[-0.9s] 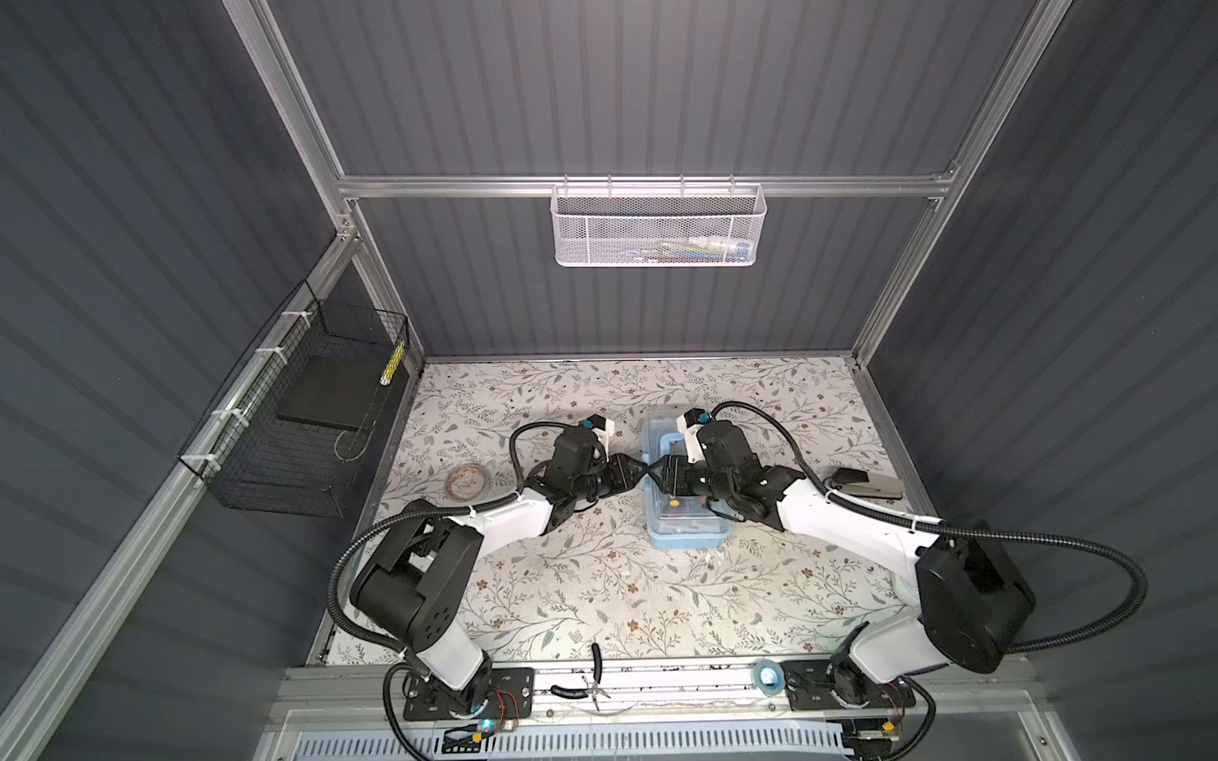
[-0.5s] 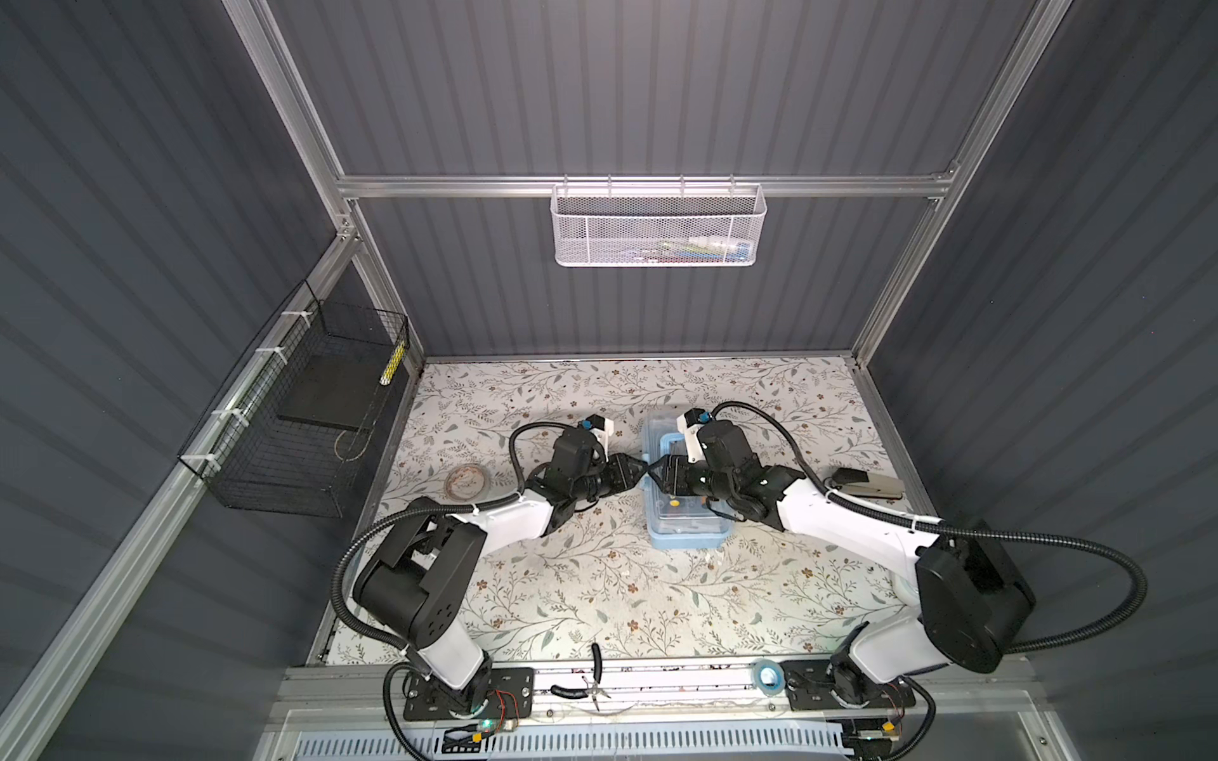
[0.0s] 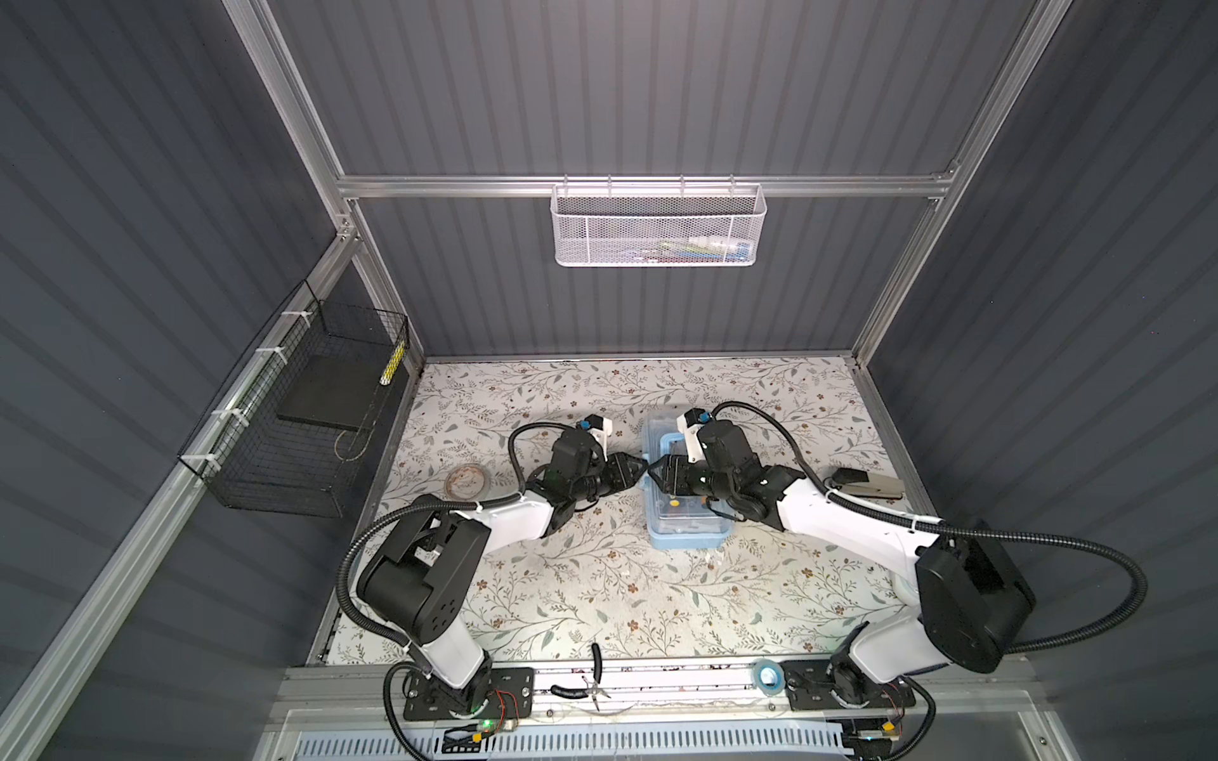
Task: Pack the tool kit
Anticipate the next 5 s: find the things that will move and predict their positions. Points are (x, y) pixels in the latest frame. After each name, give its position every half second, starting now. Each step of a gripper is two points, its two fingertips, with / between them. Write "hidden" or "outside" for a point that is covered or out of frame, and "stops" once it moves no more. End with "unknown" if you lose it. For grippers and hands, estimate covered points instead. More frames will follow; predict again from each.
robot's left gripper: (639, 469)/(648, 465) (637, 477)/(645, 474) (642, 464)/(646, 462) (642, 473)/(646, 470) (642, 472)/(647, 470) (642, 469)/(647, 466) (621, 462)/(649, 453) (520, 465)/(568, 460) (463, 479)/(510, 470) stops
robot's right gripper: (648, 471)/(670, 471) (647, 470)/(669, 471) (648, 467)/(670, 468) (649, 467)/(670, 468) (647, 464)/(666, 467) (649, 459)/(666, 464) (668, 470)/(697, 474) (747, 450)/(793, 453) (807, 454)/(860, 465) (804, 452)/(853, 462) (800, 449)/(848, 457)

